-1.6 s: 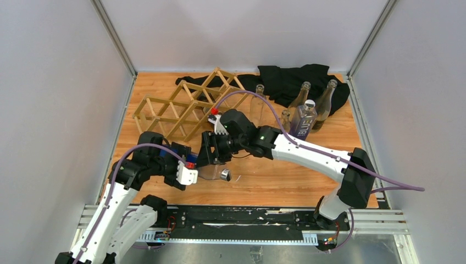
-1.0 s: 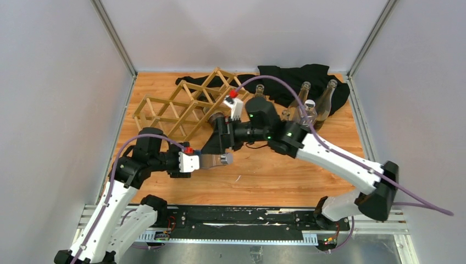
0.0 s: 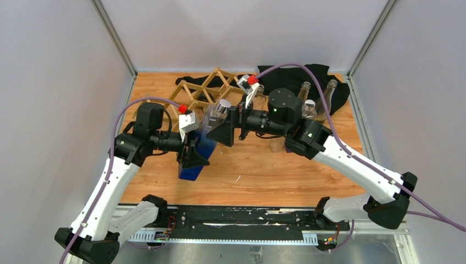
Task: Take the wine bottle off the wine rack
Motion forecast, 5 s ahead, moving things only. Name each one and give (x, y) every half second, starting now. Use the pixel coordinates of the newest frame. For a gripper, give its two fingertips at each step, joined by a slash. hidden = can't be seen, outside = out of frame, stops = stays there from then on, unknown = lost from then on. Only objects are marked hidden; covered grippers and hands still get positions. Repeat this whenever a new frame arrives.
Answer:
blue square glass bottle: (203, 142) (222, 145) (244, 143) (254, 132) (255, 126) (256, 123) (258, 122) stops
robot's left gripper: (209, 148)/(210, 162) (212, 152)/(211, 166) (195, 127)/(205, 146) (183, 124)/(196, 142) (182, 123)/(195, 142) (182, 123)/(194, 143) (180, 120)/(194, 139) (172, 107)/(189, 121) (170, 113)/(186, 128) (169, 116)/(184, 132) (172, 124)/(185, 142)
robot's right gripper: (206, 135)/(218, 123) (201, 140)/(207, 129) (237, 140)/(251, 130) (249, 125)/(263, 118) (247, 117)/(261, 111) (246, 110)/(266, 104) (244, 90)/(267, 84) (214, 111)/(235, 100) (214, 135)/(230, 124) (218, 139)/(232, 129) (220, 134)/(226, 131)

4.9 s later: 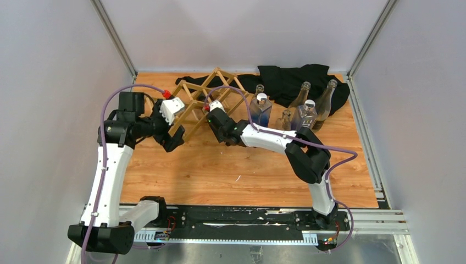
brown wine bottle: hidden hidden hidden (226, 136) (224, 146) (218, 159) (217, 158) (223, 148) (228, 140) (229, 145) (247, 156)
robot's left gripper: (171, 123)/(184, 141) (176, 130)/(186, 149) (183, 140)/(189, 160) (189, 138)/(191, 161) (203, 131)/(199, 155) (206, 141)/(200, 164) (206, 145)/(201, 164) (212, 146)/(214, 165) (220, 144)/(223, 163) (215, 143)/(219, 166) (188, 129)/(199, 148)
robot's right gripper: (220, 135)/(226, 131) (220, 137)/(226, 134) (226, 147)/(232, 145) (234, 156)/(241, 155) (238, 168)/(244, 166) (230, 176)/(235, 173) (228, 176)/(235, 172) (239, 155)/(251, 143) (234, 132)/(246, 124) (231, 123)/(236, 120) (241, 133)/(247, 130)

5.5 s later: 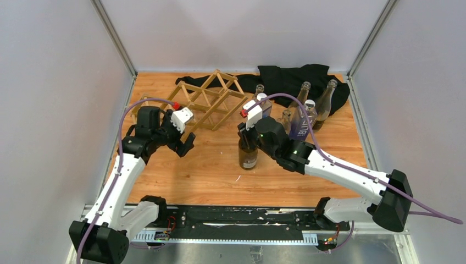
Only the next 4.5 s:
robot's left gripper: (180, 129)/(194, 145) (173, 125)/(190, 138) (172, 127)/(190, 139) (170, 133)/(187, 145) (170, 130)/(188, 140) (171, 127)/(189, 136) (167, 126)/(186, 132) (165, 125)/(185, 128) stops
robot's right gripper: (239, 132)/(245, 128) (237, 130)/(252, 121) (246, 127)/(267, 117) (282, 156)/(305, 152) (306, 147)/(329, 152) (305, 139)/(327, 144) (314, 136)/(336, 141) (315, 133)/(335, 137) (309, 139)/(330, 141) (310, 133)/(331, 136)

